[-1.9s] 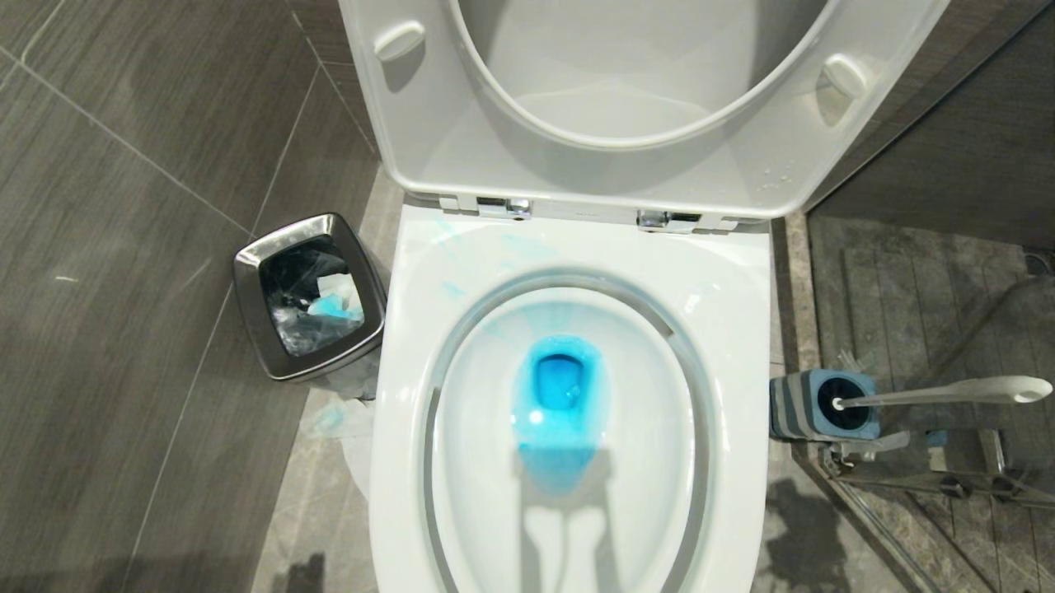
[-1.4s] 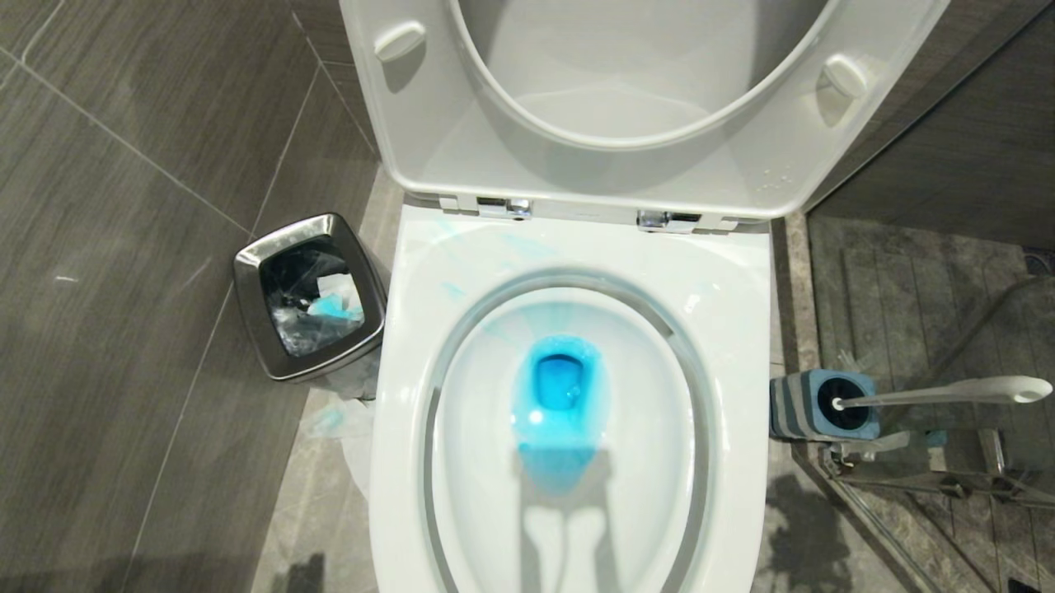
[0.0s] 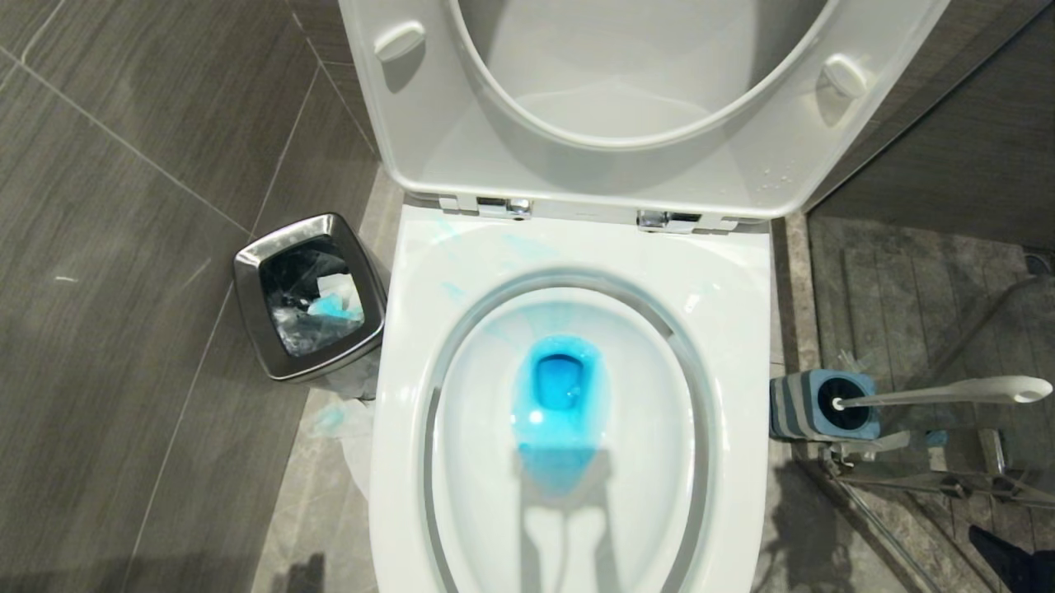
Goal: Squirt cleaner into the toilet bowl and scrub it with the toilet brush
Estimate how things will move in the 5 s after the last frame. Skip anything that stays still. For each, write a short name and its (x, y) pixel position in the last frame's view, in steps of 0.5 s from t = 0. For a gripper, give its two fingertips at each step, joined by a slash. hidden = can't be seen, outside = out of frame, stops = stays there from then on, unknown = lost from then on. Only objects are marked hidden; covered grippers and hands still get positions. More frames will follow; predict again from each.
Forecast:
black robot gripper: (968, 529)/(979, 527) (954, 522)/(966, 521) (951, 522)/(963, 521) (951, 520)/(963, 518) (951, 518)/(962, 516) (950, 517)/(962, 514) (948, 511)/(973, 512) (938, 482)/(997, 489) (917, 442)/(1000, 452) (901, 424)/(992, 435) (897, 417)/(989, 428)

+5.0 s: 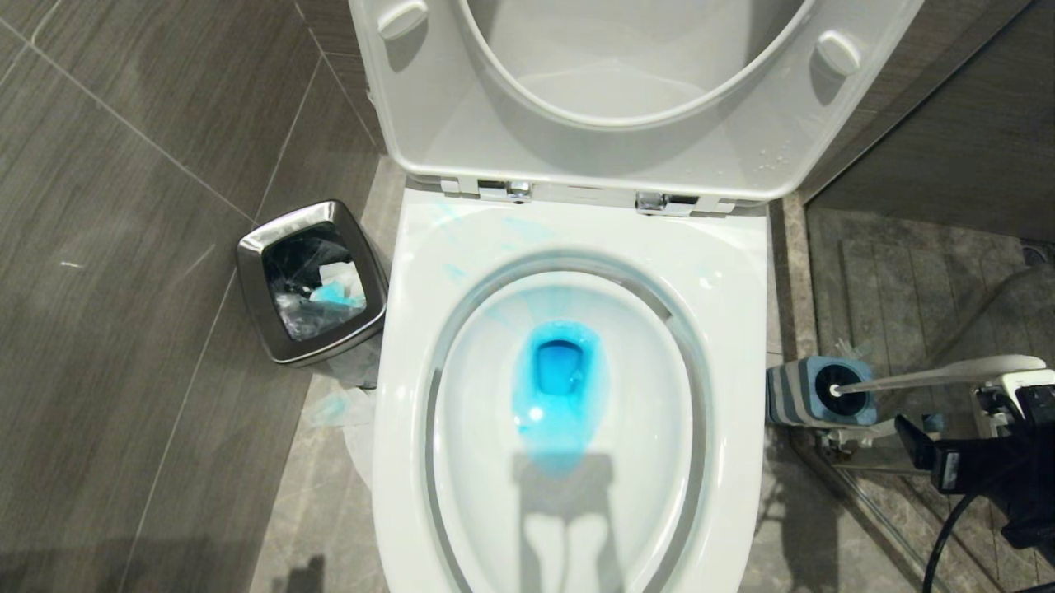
white toilet brush with black bristles: (930, 379) (930, 379) (930, 379) (930, 379) (930, 379) (929, 378) (929, 372) (927, 367) (925, 359) (918, 355) (903, 348)
black robot gripper: (897, 417)/(989, 428) (895, 402)/(987, 413) (892, 404)/(984, 413) (891, 405)/(983, 413) (886, 407)/(978, 413) (875, 403)/(967, 406) (857, 372)/(949, 378) (845, 349)/(936, 356) (849, 337)/(931, 346) (864, 331)/(915, 339) (881, 331)/(902, 333)

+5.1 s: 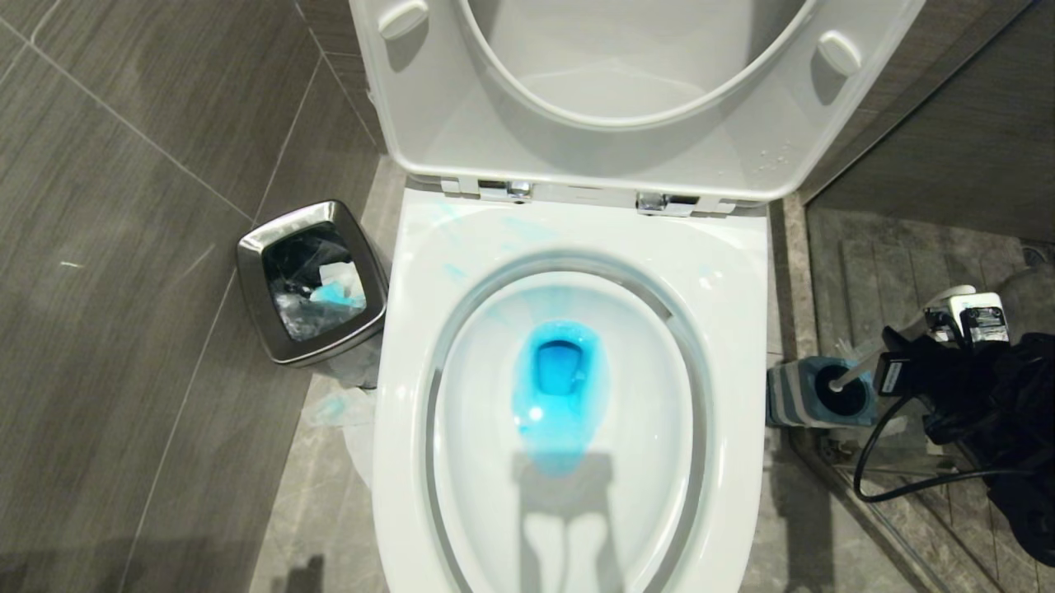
white toilet brush with black bristles: (898, 346) (903, 344) (909, 336) (927, 326) (957, 326) (998, 310) (1039, 293) (1045, 299) (1026, 295) (977, 269) (917, 238)
black robot gripper: (885, 331)/(898, 331) (890, 328)/(904, 328) (903, 317)/(917, 316) (939, 296)/(952, 292) (997, 278)/(1009, 272) outside outside outside outside outside outside

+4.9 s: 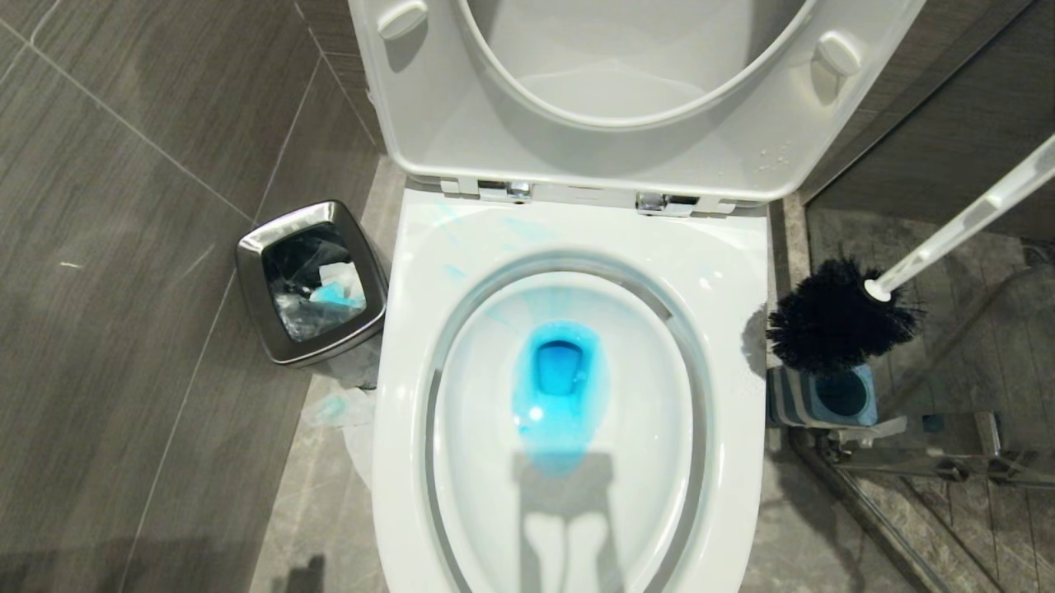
white toilet brush with black bristles: (940, 242) (856, 226) (773, 210) (690, 196) (616, 222) (576, 275) (570, 298) (551, 271) (532, 244) (509, 225) (502, 254)
black robot gripper: outside outside outside (731, 52)/(745, 35) (607, 178)/(617, 166) (562, 263)/(572, 253) (558, 278)/(570, 269) (538, 247)/(551, 240) (517, 216)/(532, 210) (492, 196)/(509, 191) (481, 231)/(497, 224)

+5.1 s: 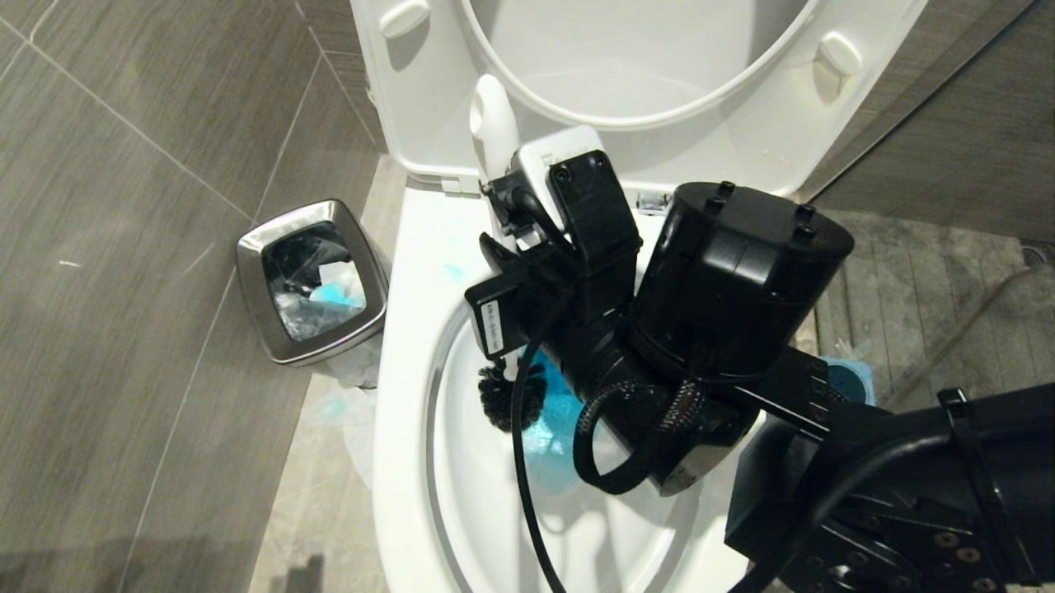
white toilet brush with black bristles: (503, 264) (527, 218) (542, 280) (542, 321) (545, 331) (577, 334) (576, 328) (569, 320) (554, 314) (508, 332) (528, 388)
black robot gripper: (480, 241)/(496, 234) (507, 202)/(518, 193) (518, 264)/(531, 255) (519, 303)/(539, 288) (522, 310)/(543, 295) (560, 307)/(579, 295) (561, 299)/(579, 290) (556, 289)/(573, 283) (542, 284)/(557, 279) (492, 299)/(507, 294) (509, 353)/(523, 346)

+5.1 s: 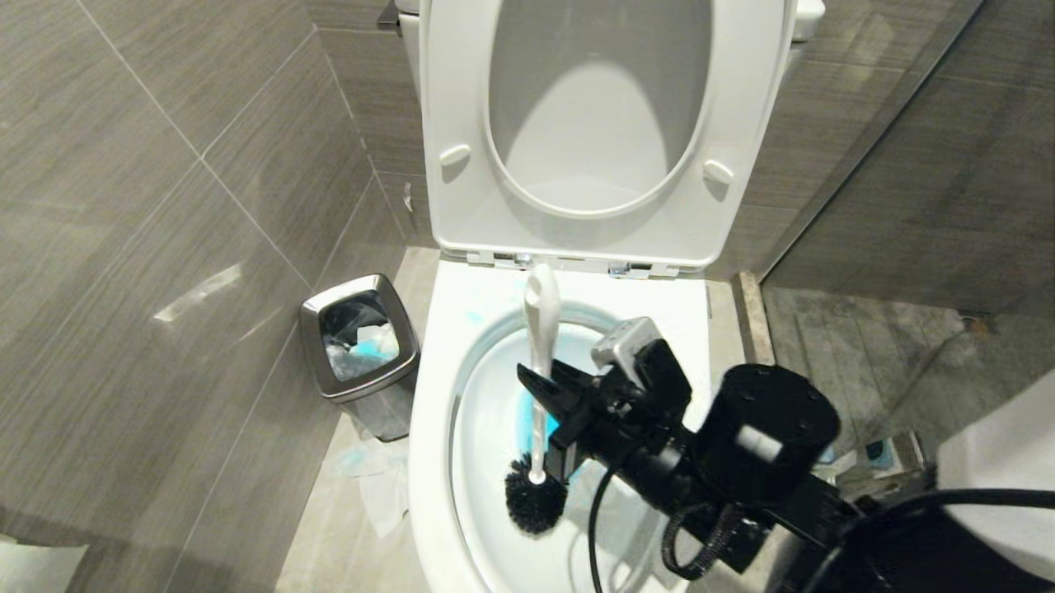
white toilet brush with black bristles: (537, 405) (659, 370) (617, 298) (525, 332) (530, 394) (591, 391) (585, 347) (548, 351) (589, 383) (621, 374) (630, 320)
black robot gripper: (518, 369)/(532, 362) (646, 340)/(662, 328) (605, 270)/(622, 262) (513, 302)/(527, 295) (510, 357)/(525, 351) (575, 353)/(589, 348) (573, 313)/(588, 307) (535, 318)/(551, 312) (574, 347)/(590, 340) (608, 340)/(624, 332) (622, 290)/(636, 282)

